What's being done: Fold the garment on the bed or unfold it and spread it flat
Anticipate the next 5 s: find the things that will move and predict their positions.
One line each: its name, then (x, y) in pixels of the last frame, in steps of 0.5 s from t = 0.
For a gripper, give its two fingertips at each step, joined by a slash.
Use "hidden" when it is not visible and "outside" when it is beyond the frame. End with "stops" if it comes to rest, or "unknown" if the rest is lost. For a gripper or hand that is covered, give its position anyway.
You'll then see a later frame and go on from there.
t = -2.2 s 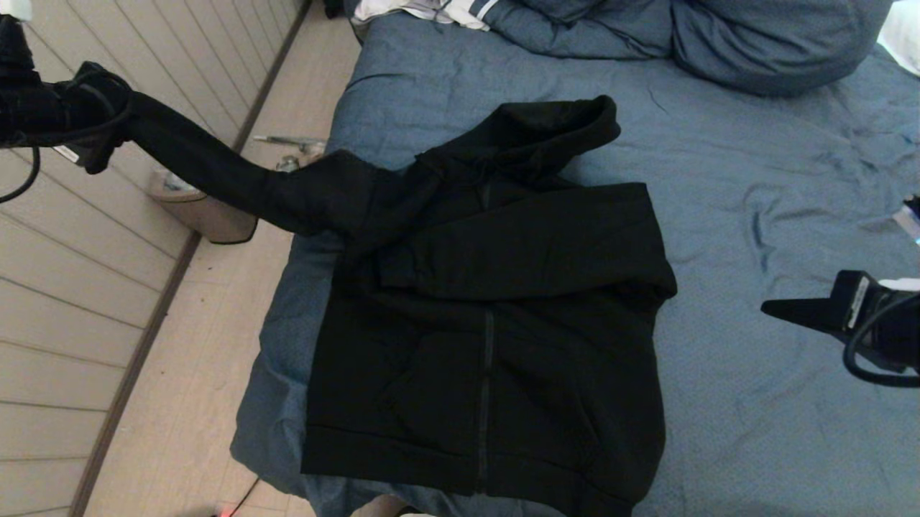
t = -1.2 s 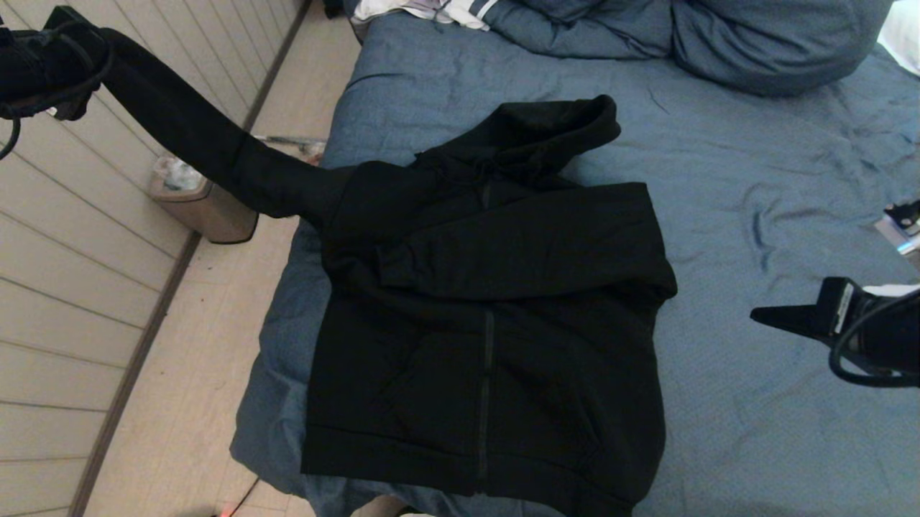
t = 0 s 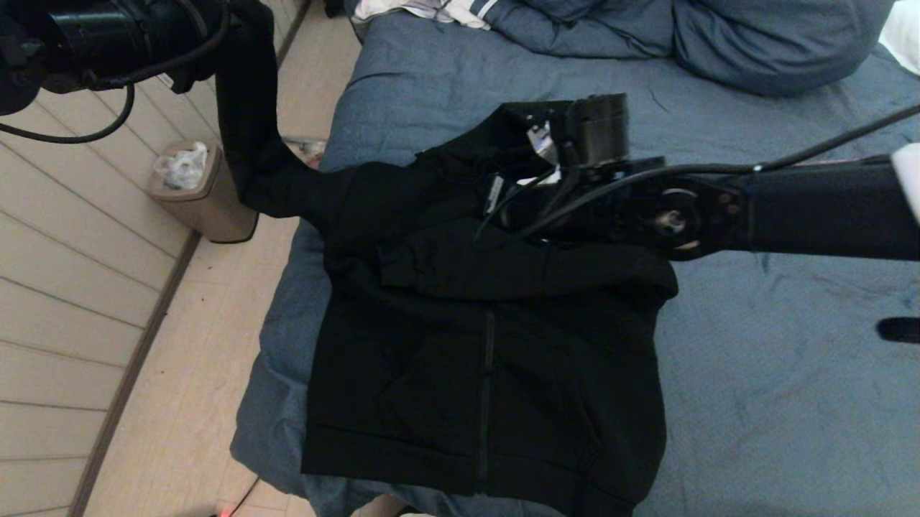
robot's left gripper: (244, 28)/(245, 27) (309, 51)/(310, 49) (367, 21)/(369, 19) outside outside outside outside outside (116, 11)/(118, 10) (98, 26)/(100, 25) (68, 63)/(70, 62)
robot's right gripper: (476, 209)/(478, 210) (411, 257)/(412, 257) (416, 296)/(418, 296) (437, 260)/(438, 260) (442, 226)/(444, 226) (442, 232)/(444, 232) (473, 196)/(475, 196) (627, 92)/(629, 93) (709, 113)/(711, 114) (699, 151)/(700, 153) (628, 169)/(630, 170)

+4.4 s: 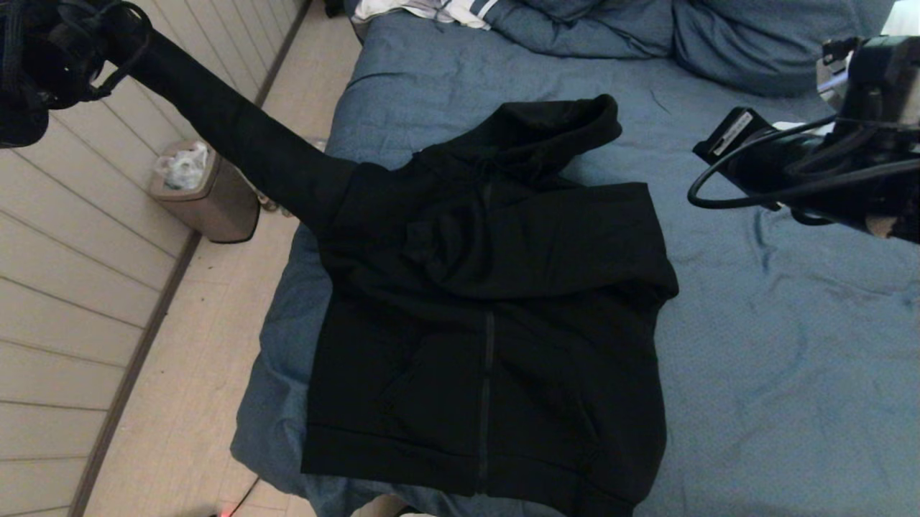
black zip hoodie: (463, 297) (464, 300) (466, 303) (471, 306) (476, 303) (479, 300) (483, 299) (487, 299) stops
robot's left gripper: (103, 19)/(104, 17) (62, 50)/(64, 49) (91, 102)/(93, 102) (171, 110)/(173, 110) (229, 66)/(230, 66) (312, 42)/(313, 41) (386, 32)/(388, 31) (463, 64)/(465, 63) (506, 95)/(508, 95) (492, 105)/(547, 100) (501, 114)/(589, 108)
robot's right gripper: (702, 146)/(704, 147) (648, 167)/(649, 168) (560, 183)/(562, 184) (529, 198)/(531, 199) (538, 210)/(540, 211) (607, 177)/(609, 178) (663, 153)/(664, 154) (700, 143)/(702, 144) (722, 149)/(723, 150) (718, 159)/(719, 161) (716, 161)/(717, 163)

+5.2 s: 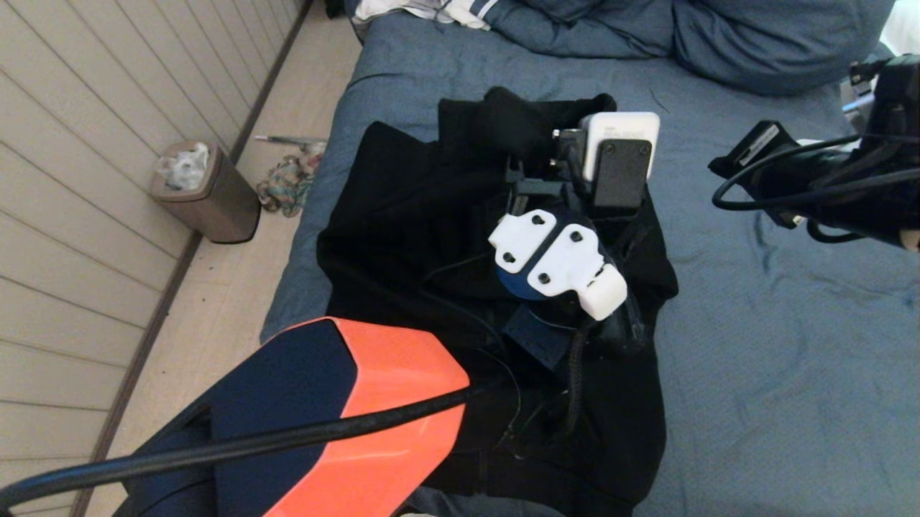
robot's left gripper: (530, 145)/(620, 147) (545, 184)/(631, 196) (528, 193)/(610, 208) (497, 196)/(576, 206) (422, 161)/(498, 151) (350, 221)/(357, 218) (373, 212)/(374, 211) (391, 207)/(392, 207) (398, 222)/(399, 222) (377, 204)/(378, 204) (362, 192)/(362, 192)
robot's right gripper: (716, 162)/(717, 164) (714, 170)/(716, 172) (713, 171)/(714, 173) (711, 173)/(713, 174) (696, 168)/(698, 169) (679, 142)/(680, 144) (550, 181)/(552, 182) (507, 216)/(509, 217) (559, 265)/(561, 265) (628, 290)/(630, 291) (663, 245)/(666, 245)

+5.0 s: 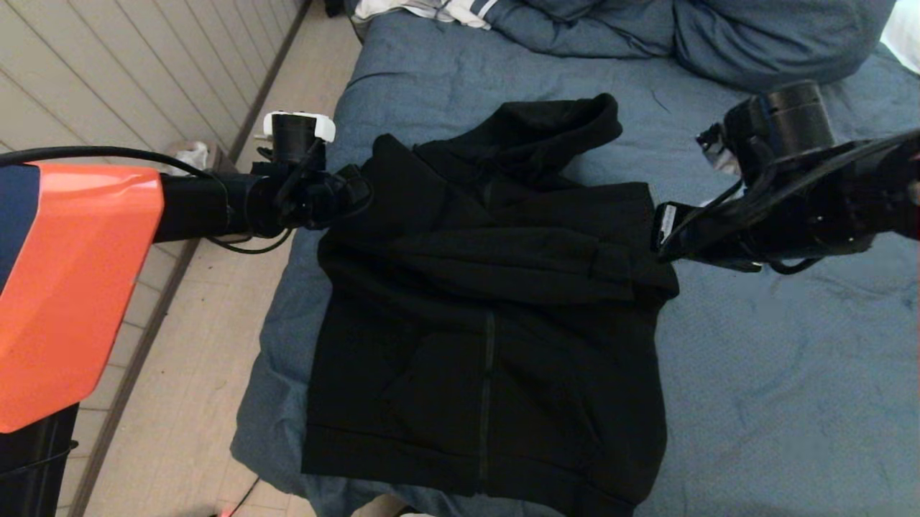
robot's left gripper: (362, 192)/(362, 192) (347, 193)/(349, 192) (281, 236)/(282, 236) (280, 275)/(281, 273) (294, 287)/(295, 286) (297, 298)/(298, 297) (309, 313)/(310, 312) (314, 319)/(315, 318) stops
robot's right gripper: (663, 245)/(666, 245) (681, 233)/(683, 235) (725, 268)/(726, 269) (727, 291)/(729, 292) (722, 306)/(723, 307) (712, 313)/(714, 314) (695, 334)/(697, 335) (693, 341)/(695, 341) (686, 348)/(687, 349) (686, 366)/(688, 367) (698, 426)/(700, 427)

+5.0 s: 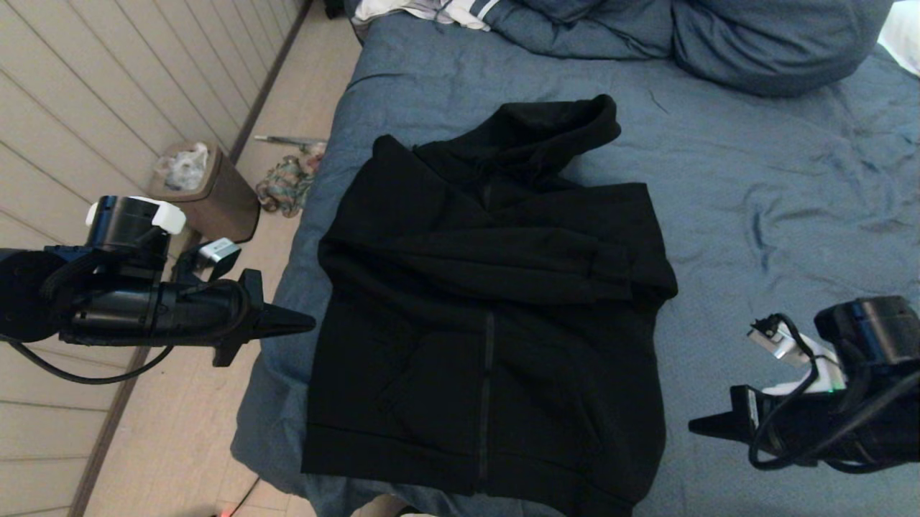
black zip hoodie: (492, 312) (492, 312) (492, 312) (492, 312) (492, 312) (492, 312) (489, 309) (481, 299) (479, 266) (498, 238) (500, 230)
robot's left gripper: (318, 325)/(319, 324) (319, 325)/(319, 324) (317, 322)/(318, 321) (317, 319)/(317, 318) (315, 317)/(316, 316) (314, 317)/(315, 316) (315, 318)/(315, 317) (315, 318)/(316, 317) (316, 322)/(317, 321) (318, 325)/(318, 324) (345, 362)/(348, 360)
robot's right gripper: (698, 426)/(700, 427) (693, 468)/(716, 474) (661, 511)/(708, 512) (632, 508)/(692, 501) outside/(669, 507) (603, 515)/(641, 507) (602, 484)/(605, 483) (576, 399)/(579, 399) (568, 260)/(571, 261) (597, 213)/(599, 215) (593, 234)/(596, 236)

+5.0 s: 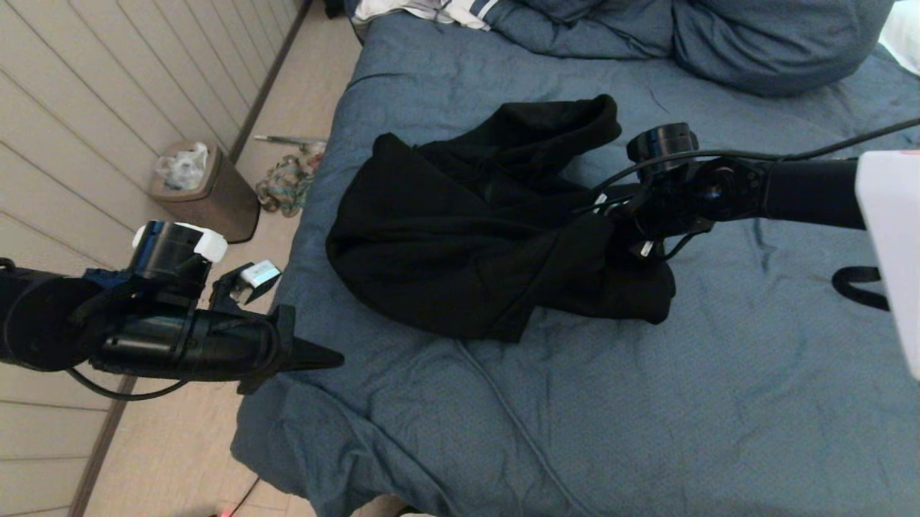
robot's left gripper: (345, 362)/(348, 360) (402, 441)/(441, 433) (469, 427)/(536, 425) (472, 407)/(544, 387) (456, 359)/(521, 338) (469, 333)/(535, 308) (472, 326)/(524, 310) (497, 318)/(498, 317) (496, 315)/(498, 314) (481, 264)/(483, 263) (436, 227)/(438, 226)
robot's right gripper: (593, 234)/(596, 236) (593, 233)/(596, 234) (594, 230)/(596, 232) (595, 226)/(598, 228) (596, 224)/(598, 226) (595, 225)/(598, 227) (594, 225)/(597, 227) (594, 225)/(597, 227) (595, 224)/(598, 226) (601, 216)/(604, 218) (617, 223)/(620, 225)

